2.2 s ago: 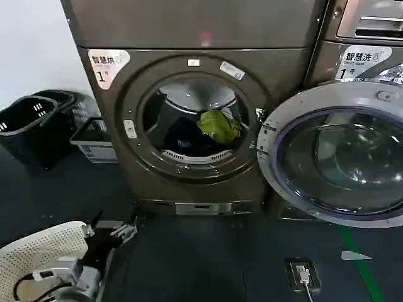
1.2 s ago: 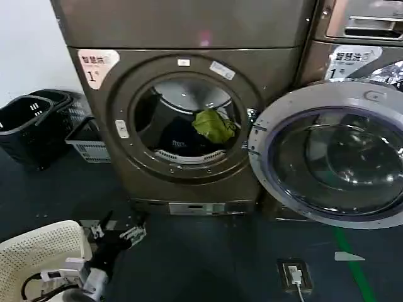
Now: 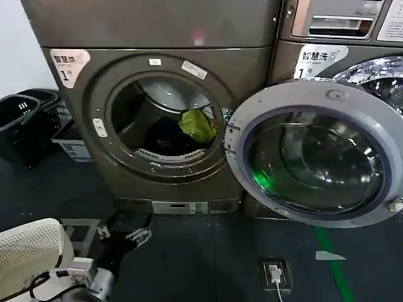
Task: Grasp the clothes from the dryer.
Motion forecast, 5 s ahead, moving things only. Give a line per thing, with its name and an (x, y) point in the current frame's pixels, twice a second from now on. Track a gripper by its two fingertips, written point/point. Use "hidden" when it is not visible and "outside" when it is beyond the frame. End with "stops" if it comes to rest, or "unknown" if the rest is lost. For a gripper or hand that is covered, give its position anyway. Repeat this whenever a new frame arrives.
dark navy garment: (171, 137) (171, 140) (170, 143) (168, 148) (167, 154) (166, 157) stops
robot's left gripper: (118, 214)/(144, 215) (118, 215)/(143, 215) (118, 214)/(144, 215) (119, 214)/(144, 216) (119, 213)/(145, 214) (126, 199)/(151, 201) (138, 171)/(160, 173) (149, 148)/(169, 148) (155, 130)/(174, 130) (162, 117)/(180, 118) (177, 118)/(193, 123)

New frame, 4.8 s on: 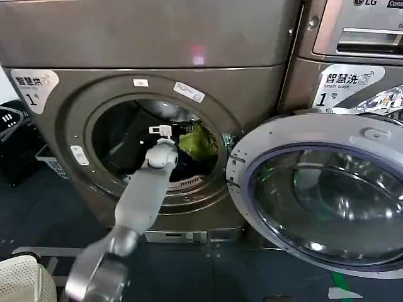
dark navy garment: (166, 157) (166, 157) (166, 157) (166, 157) (165, 157) (164, 158) (166, 159) (166, 159) (170, 158) (175, 156) (176, 152)
robot's left gripper: (171, 117)/(188, 119) (184, 126)/(197, 135) (189, 143)/(194, 159) (175, 164)/(176, 179) (164, 171)/(166, 185) (153, 171)/(157, 186) (154, 178)/(155, 181) (158, 178)/(158, 178) (174, 164)/(174, 164) (184, 144)/(184, 144) (176, 120)/(176, 120)

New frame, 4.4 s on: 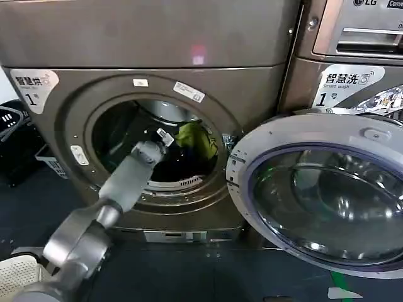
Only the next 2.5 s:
dark navy garment: (175, 157) (176, 153) (176, 149) stops
robot's left gripper: (182, 149)/(182, 149) (179, 124)/(179, 124) (161, 112)/(161, 112) (157, 113)/(157, 113) stops

